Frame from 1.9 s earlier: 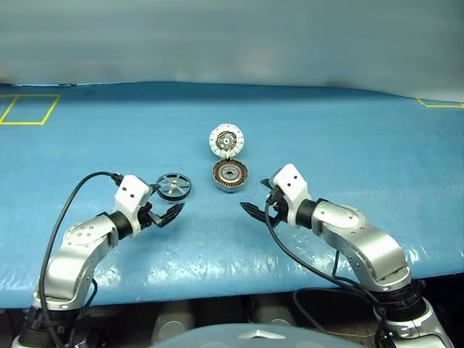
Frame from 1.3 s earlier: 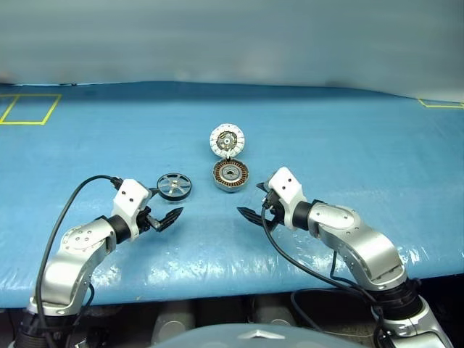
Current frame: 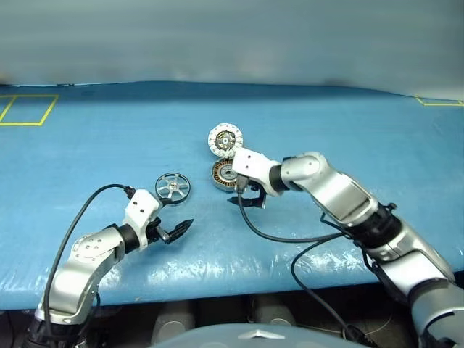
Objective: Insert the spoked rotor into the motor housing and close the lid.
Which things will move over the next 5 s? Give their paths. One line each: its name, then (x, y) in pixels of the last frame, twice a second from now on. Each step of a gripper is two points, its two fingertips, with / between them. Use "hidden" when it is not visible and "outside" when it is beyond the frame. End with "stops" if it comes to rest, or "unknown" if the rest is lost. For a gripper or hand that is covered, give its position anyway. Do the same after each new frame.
motor housing with copper coils: (228, 175) (228, 175) (228, 175) (228, 175) (227, 175) (225, 180) (219, 190) (213, 200) (214, 205) stops
round white motor lid: (225, 140) (225, 140) (225, 139) (225, 139) (224, 140) (219, 144) (219, 153) (219, 162) (218, 165) stops
left gripper: (172, 199)/(194, 219) (173, 201)/(195, 222) (174, 202)/(196, 223) (175, 201)/(197, 222) (175, 200)/(197, 221) (174, 199)/(196, 221) (174, 200)/(196, 221) (173, 201)/(196, 222) (177, 203)/(199, 224) (186, 206)/(210, 226) (187, 208)/(211, 228)
right gripper: (238, 176)/(227, 200) (238, 173)/(230, 198) (238, 170)/(231, 196) (231, 167)/(222, 193) (230, 174)/(221, 197) (226, 179)/(218, 194) (217, 183)/(203, 198) (207, 188)/(189, 203) (218, 170)/(199, 195) (269, 170)/(257, 181) (279, 172)/(272, 178)

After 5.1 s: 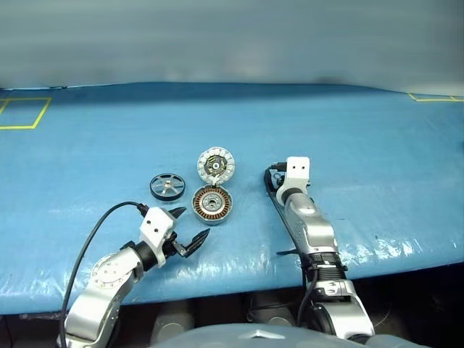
small dark ring washer: (277, 176) hidden (233, 181) (222, 192) (211, 202) (213, 200) (212, 201) hidden hidden hidden (214, 201)
right gripper: (279, 173)/(273, 178) (276, 178)/(273, 181) (237, 177)/(231, 183) (224, 188)/(220, 194) (211, 200)/(208, 204) (213, 198)/(210, 202) (212, 198)/(209, 202) (211, 190)/(198, 199) (209, 182)/(196, 193) (212, 195)/(208, 201) (216, 196)/(212, 201)

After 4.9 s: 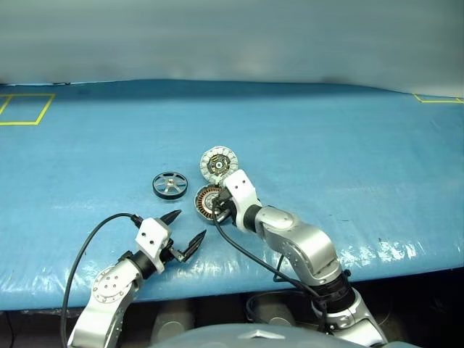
spoked rotor: (170, 186) (170, 186) (170, 186) (170, 186) (170, 186) (168, 188) (169, 190) (168, 189) (165, 182) (165, 192) (166, 208)
left gripper: (181, 210)/(207, 230) (181, 210)/(207, 230) (175, 202)/(201, 223) (161, 180)/(178, 194) (159, 174)/(168, 186) (164, 182)/(172, 193) (163, 187)/(170, 196) (163, 188)/(170, 196) (161, 184)/(163, 189) (161, 196)/(163, 199) (162, 208)/(168, 212)
right gripper: (216, 196)/(212, 201) (215, 196)/(212, 201) (213, 190)/(210, 194) (215, 188)/(212, 192) (217, 187)/(214, 191) (217, 187)/(215, 191) (217, 187)/(215, 191) (218, 187)/(215, 191) (224, 188)/(221, 191) stops

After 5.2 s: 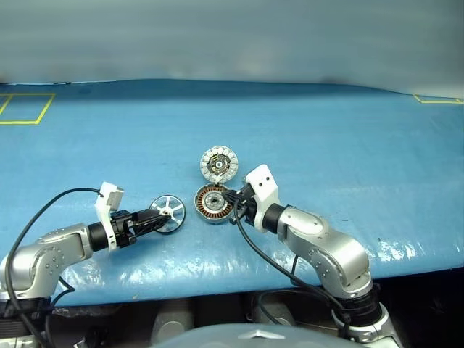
left gripper: (162, 212)/(171, 217) (149, 204)/(166, 217) (160, 184)/(172, 194) (162, 185)/(168, 201) (168, 188)/(167, 206) (177, 196)/(175, 209) (179, 200)/(178, 212) (176, 198)/(175, 212) (173, 196)/(172, 212) (172, 198)/(173, 215) (170, 203)/(170, 217)

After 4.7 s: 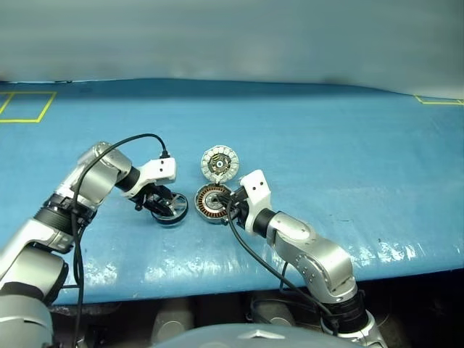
spoked rotor: (170, 209) (167, 215) (155, 200) (186, 191) (212, 191) (216, 193) (215, 198) stops
left gripper: (173, 198)/(174, 215) (168, 206)/(167, 219) (158, 194)/(155, 206) (190, 184)/(187, 196) (215, 182)/(210, 195) (220, 184)/(215, 196) (218, 189)/(212, 201) (219, 179)/(214, 195) (220, 170)/(216, 189) (217, 202)/(215, 206) (205, 209)/(206, 212)
right gripper: (218, 194)/(216, 196) (218, 194)/(216, 196) (225, 196)/(222, 199) (240, 208)/(237, 210) (241, 212)/(239, 214) (241, 214)/(239, 216) (241, 212)/(239, 214) (243, 211)/(240, 213) (244, 210)/(241, 212) (252, 180)/(249, 183) (247, 147)/(245, 150)

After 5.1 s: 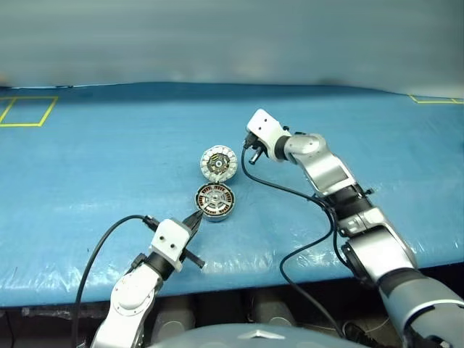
round white motor lid: (219, 164) (213, 165) (206, 169) (209, 196) (210, 202) stops
left gripper: (202, 210)/(204, 212) (197, 214)/(199, 217) (193, 217)/(195, 220) (196, 217)/(198, 219) (194, 218)/(196, 221) (188, 215)/(190, 217) (194, 222)/(196, 224) (195, 223)/(197, 225) (197, 223)/(200, 225) stops
right gripper: (246, 141)/(244, 144) (229, 143)/(227, 146) (209, 151)/(207, 154) (204, 200)/(203, 204) (214, 189)/(205, 200) (217, 182)/(194, 206) (216, 184)/(195, 207) (216, 186)/(199, 206) stops

